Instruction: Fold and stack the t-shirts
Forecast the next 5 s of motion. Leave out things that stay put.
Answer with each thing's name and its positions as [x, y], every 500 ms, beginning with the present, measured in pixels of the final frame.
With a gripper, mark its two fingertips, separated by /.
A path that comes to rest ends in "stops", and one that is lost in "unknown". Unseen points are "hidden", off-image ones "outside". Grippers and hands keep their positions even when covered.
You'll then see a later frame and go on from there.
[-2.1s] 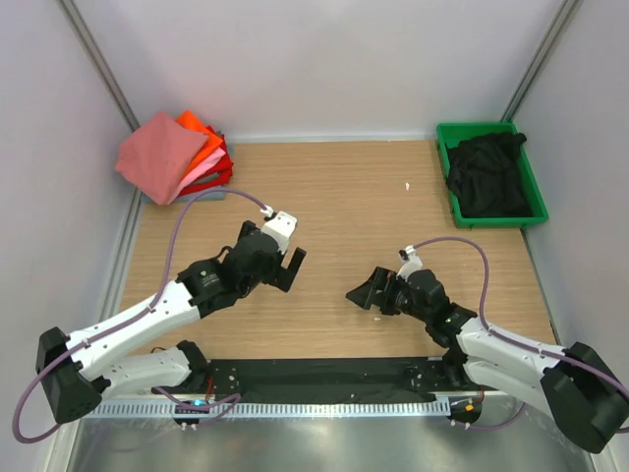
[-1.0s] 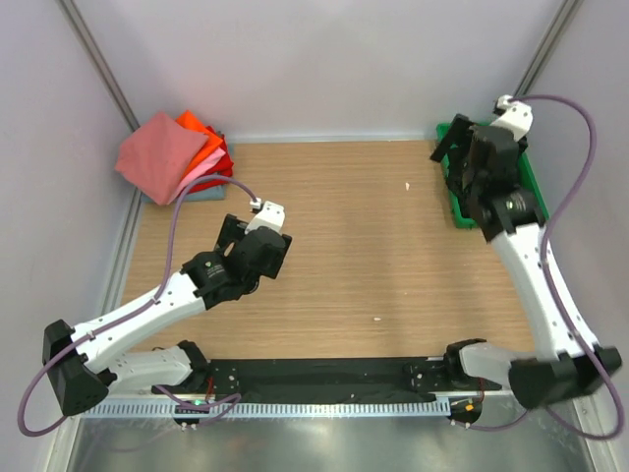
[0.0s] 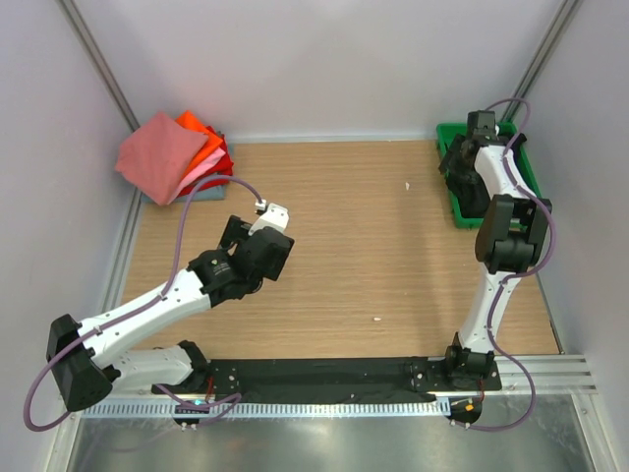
black t-shirt: [487, 177] [487, 177] [465, 183] [361, 219] [312, 251] [310, 253] [310, 252] [315, 248] [317, 270] stops
robot's left gripper: [234, 242]/[270, 256] [234, 241]/[270, 255] [225, 239]/[262, 251] [202, 235]/[241, 240] [220, 231]/[258, 238] [211, 235]/[248, 238] [209, 234]/[247, 237] [226, 200]/[263, 197] [266, 220]/[295, 218] [276, 223]/[298, 218] [280, 227]/[293, 223]
robot's right gripper: [443, 172]/[461, 180] [452, 180]/[453, 181] [440, 147]/[440, 147] [356, 197]/[390, 196] [370, 236]/[403, 236] [381, 221]/[410, 225] [385, 215]/[385, 215] [409, 208]/[410, 208] [417, 273]/[417, 273] stops

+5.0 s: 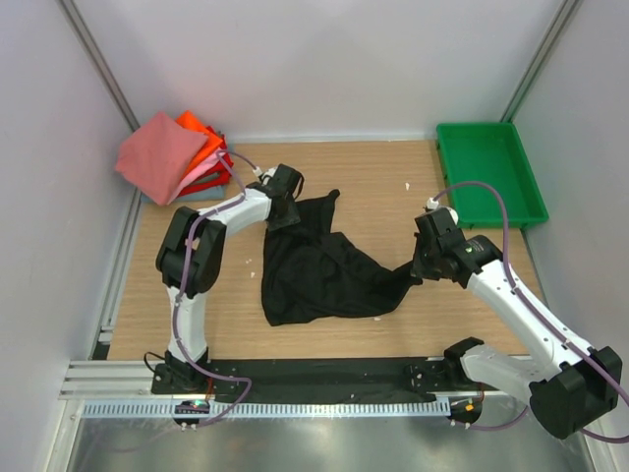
black t-shirt: [317, 271] [317, 271] [317, 271] [317, 271] [316, 265] [309, 250] [301, 292] [335, 286] [324, 289] [324, 284] [324, 283]
robot's left gripper: [280, 227]/[292, 223] [280, 222]/[288, 219] [276, 227]/[290, 222] [284, 226]/[285, 225] [261, 190]/[261, 190] [180, 188]/[181, 188] [92, 235]/[92, 235] [213, 126]/[214, 126] [255, 175]/[279, 180] [235, 195]/[267, 197] [251, 235]/[275, 233]
robot's right gripper: [415, 271]/[416, 271] [415, 271]/[416, 271] [415, 271]/[416, 271] [415, 271]/[416, 271] [417, 262]/[418, 262] [449, 221]/[450, 221] [516, 257]/[517, 256] [452, 156]/[453, 156] [407, 191]/[440, 193] [390, 192]/[425, 198] [367, 212]/[396, 218]

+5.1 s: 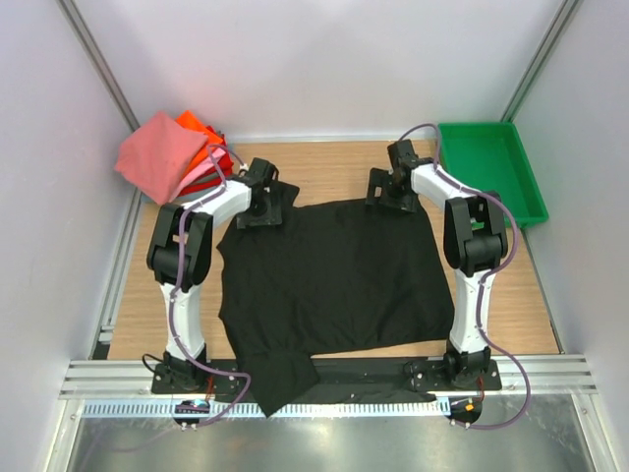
black t-shirt: [324, 283] [328, 258] [328, 251] [328, 251] [328, 251] [328, 251] [328, 251] [328, 250] stops
robot's left gripper: [252, 230]/[276, 228] [259, 206]/[281, 203] [245, 206]/[274, 205] [242, 331]/[263, 327] [258, 365]/[278, 361] [260, 366]/[275, 362] [267, 361]/[268, 361] [268, 343]/[269, 343] [269, 336]/[269, 336] [268, 336]/[268, 336] [262, 330]/[263, 330]
robot's right gripper: [369, 209]/[398, 214] [373, 188]/[401, 194] [378, 193]/[410, 198] [389, 243]/[424, 250] [396, 250]/[431, 259] [397, 252]/[433, 261] [403, 252]/[439, 263] [420, 290]/[447, 314] [440, 299]/[456, 323] [444, 300]/[448, 306] [448, 291]/[448, 292]

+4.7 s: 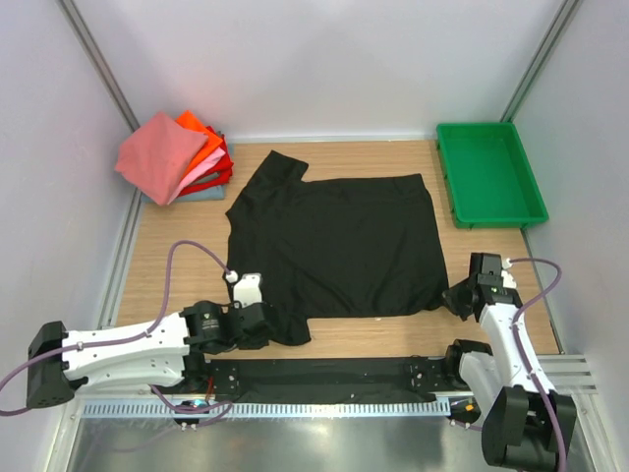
black t-shirt: [327, 248] [327, 243] [327, 233] [327, 226] stops
robot's left gripper: [264, 336]/[264, 336] [262, 319]/[262, 319] [255, 270]/[255, 270] [253, 231]/[253, 231] [259, 215]/[259, 215] [259, 207]/[260, 207] [247, 187]/[267, 185] [246, 263]/[260, 259] [252, 279]/[258, 276] [254, 278]/[255, 277] [250, 279]/[250, 279]
robot's right gripper: [444, 302]/[444, 302] [448, 279]/[448, 279] [443, 253]/[444, 253] [442, 231]/[443, 232] [439, 227]/[440, 227] [435, 224]/[435, 225] [428, 179]/[450, 200] [354, 220]/[375, 225] [288, 229]/[302, 228] [273, 240]/[281, 239] [289, 215]/[297, 215]

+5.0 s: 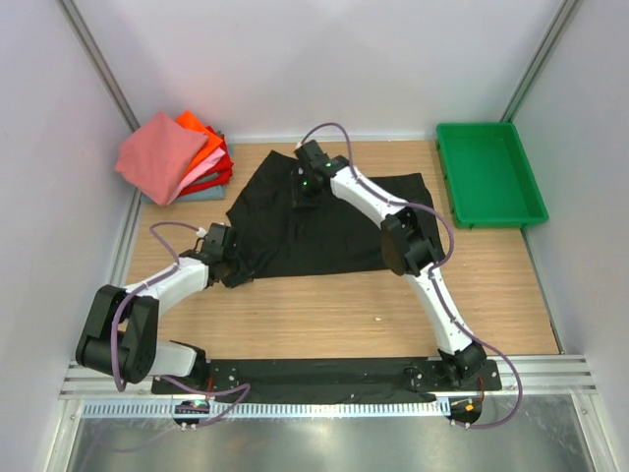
black t-shirt: [327, 222] [327, 222] [327, 222] [327, 222] [327, 222] [327, 222] [325, 228] [326, 244] [327, 249] stops
robot's left gripper: [250, 279]/[250, 279] [235, 284]/[250, 276] [217, 276]/[237, 263] [216, 277]/[235, 264] [213, 280]/[231, 266] [225, 270]/[229, 266] [222, 266]/[223, 265] [216, 284]/[224, 277] [210, 232]/[232, 217] [260, 159]/[277, 150] [267, 172]/[282, 163]
robot's right gripper: [291, 211]/[300, 211] [320, 203]/[343, 203] [415, 245]/[444, 258] [433, 252]/[452, 268] [440, 259]/[441, 260] [438, 258]/[439, 259] [440, 267]/[441, 268] [444, 284]/[446, 286] [446, 237]/[465, 261] [387, 242]/[408, 256] [378, 257]/[398, 267]

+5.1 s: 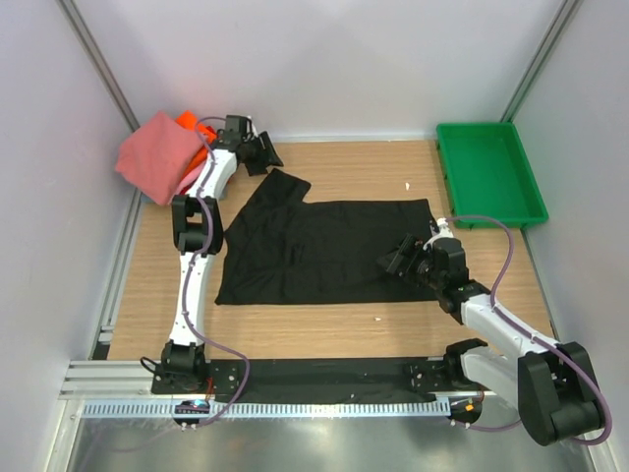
black t-shirt: [327, 249] [327, 249] [327, 249] [330, 251] [331, 253] [331, 253] [331, 253] [333, 258] [334, 263] stops
robot's left gripper: [270, 172]/[284, 165] [283, 173]/[283, 173] [277, 175]/[277, 175] [286, 188]/[286, 188] [281, 195]/[281, 194] [281, 195]/[281, 195] [278, 195]/[278, 195] [265, 206]/[265, 206] [256, 223]/[256, 223] [250, 241]/[251, 241] [229, 269]/[249, 265]
robot's right gripper: [378, 259]/[398, 269] [377, 261]/[397, 271] [382, 248]/[405, 260] [408, 172]/[433, 186] [410, 194]/[431, 202] [416, 199]/[429, 204] [421, 201]/[422, 201] [427, 204]/[428, 204] [431, 228]/[431, 229] [432, 239]/[434, 240] [438, 239]/[467, 251]

